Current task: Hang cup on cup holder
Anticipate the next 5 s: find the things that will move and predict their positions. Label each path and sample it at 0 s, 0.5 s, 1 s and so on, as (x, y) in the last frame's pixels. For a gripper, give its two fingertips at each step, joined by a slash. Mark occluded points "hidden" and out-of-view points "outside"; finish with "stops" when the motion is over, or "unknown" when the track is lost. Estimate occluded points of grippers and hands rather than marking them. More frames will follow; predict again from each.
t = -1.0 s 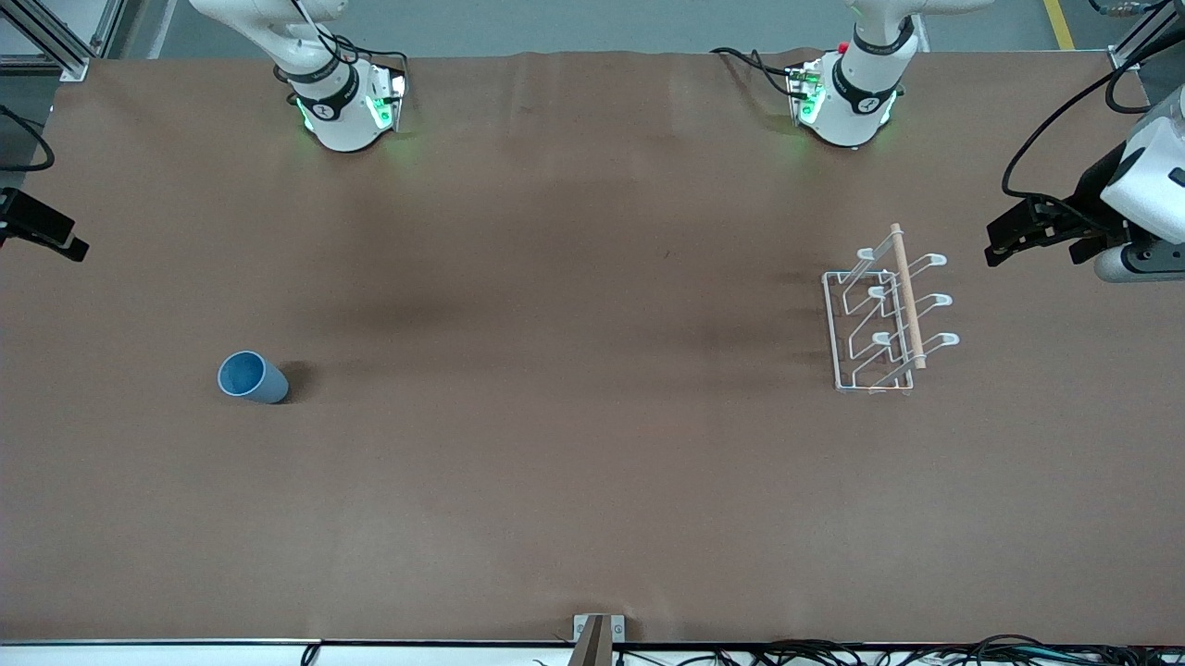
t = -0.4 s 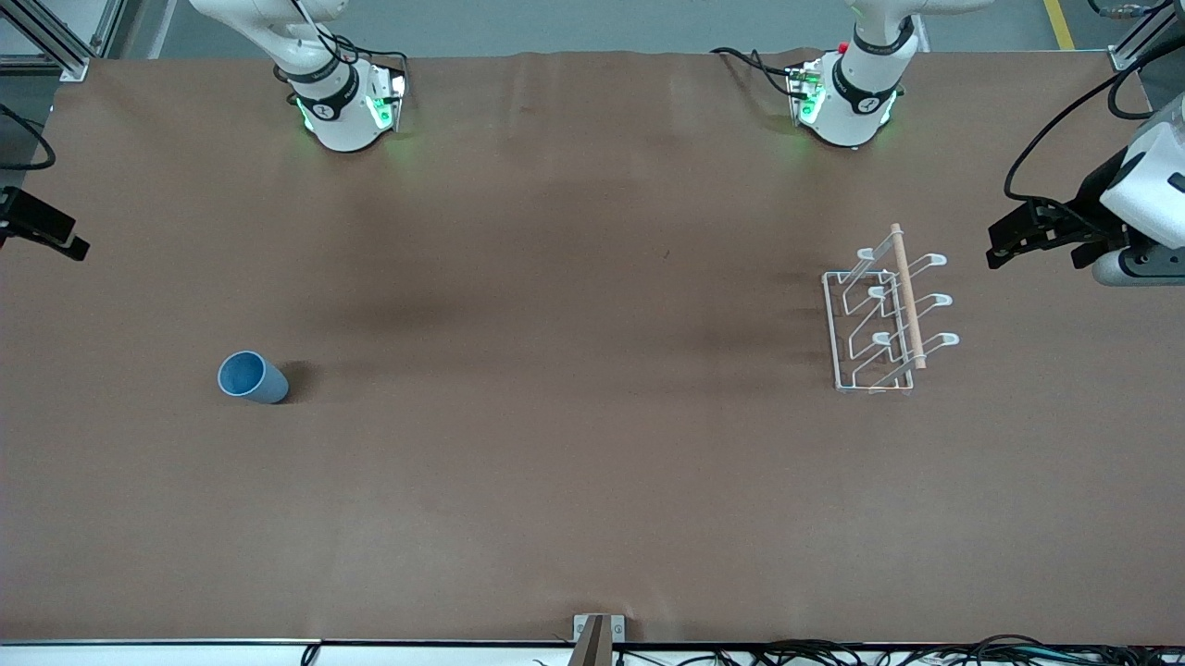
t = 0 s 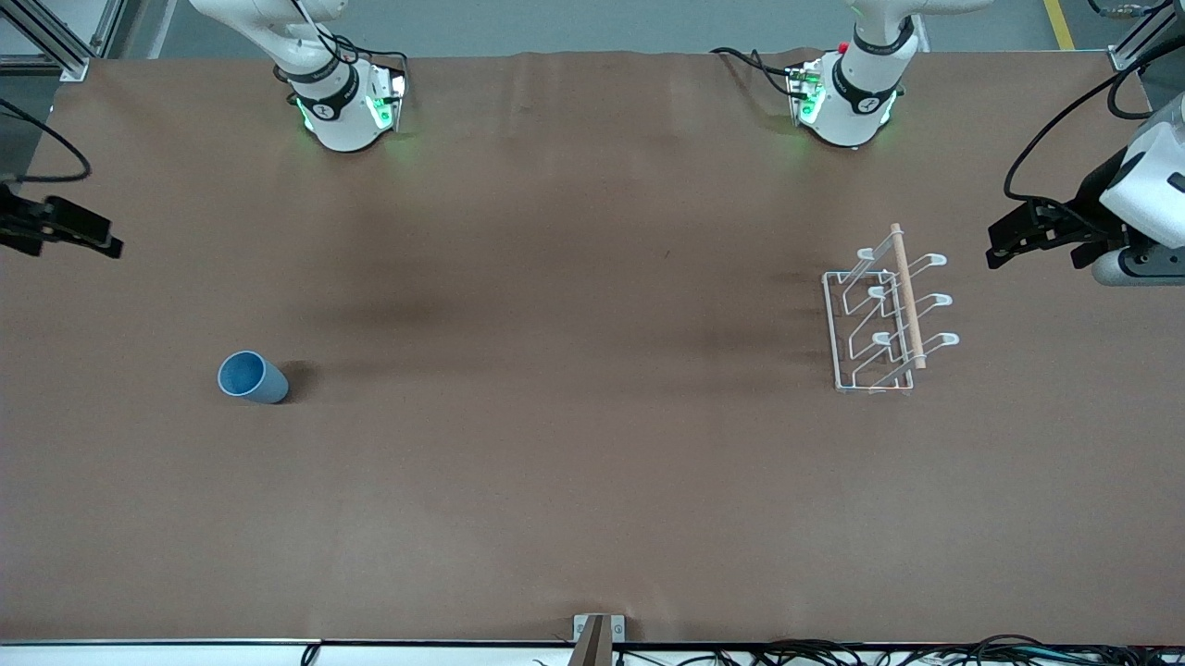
blue cup: (254, 377) (254, 377) (254, 377) (254, 377) (284, 364) (328, 343) (388, 318) (523, 260) (624, 224) stops
robot's left gripper: (992, 263)/(1071, 262) (990, 263)/(1068, 263) (985, 263)/(1063, 264) (979, 265)/(1056, 266) (977, 265)/(1055, 266) (977, 265)/(1055, 266) (945, 255)/(1024, 268) (836, 212)/(901, 257) (686, 164)/(725, 221) (640, 170)/(671, 229) (623, 176)/(650, 236)
robot's right gripper: (46, 250)/(119, 252) (151, 330)/(210, 321) (188, 367)/(241, 358) (215, 380)/(249, 374) (233, 379)/(235, 379) (238, 363)/(240, 362) (372, 322)/(373, 321) (517, 260)/(518, 259) (613, 231)/(614, 230) stops

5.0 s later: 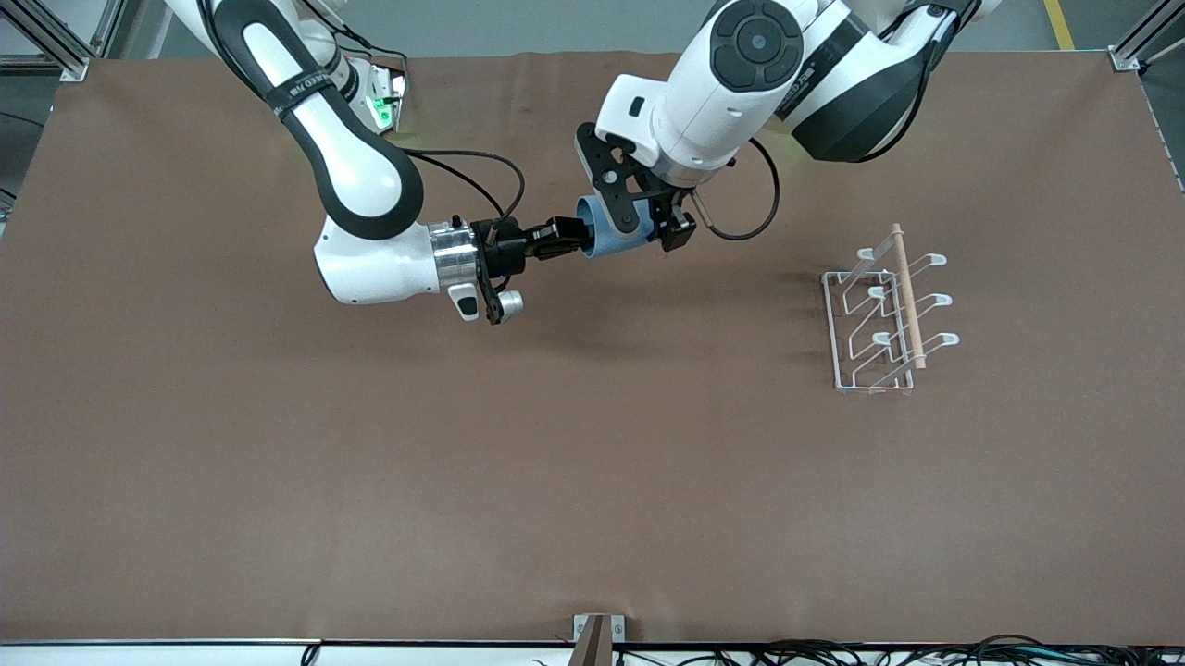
blue cup: (624, 224) (628, 225) (633, 226) (712, 240) (811, 261) (892, 295) (924, 320) (904, 329) (863, 346) hidden (863, 346)
robot's left gripper: (624, 175)/(651, 235) (610, 198)/(626, 250) (618, 202)/(627, 252) (700, 224)/(710, 271) (808, 244)/(808, 293) (902, 281)/(902, 329) (926, 304)/(931, 350) (902, 313)/(910, 356) (909, 316)/(931, 365) (909, 327)/(967, 361) (976, 289)/(1058, 304)
robot's right gripper: (611, 230)/(612, 229) (619, 224)/(620, 223) (617, 228)/(622, 223) (550, 287)/(573, 279) (408, 364)/(446, 361) (233, 396)/(291, 393) (74, 333)/(149, 337) (18, 243)/(97, 250) (17, 246)/(97, 252) (15, 246)/(96, 253) (0, 244)/(83, 251)

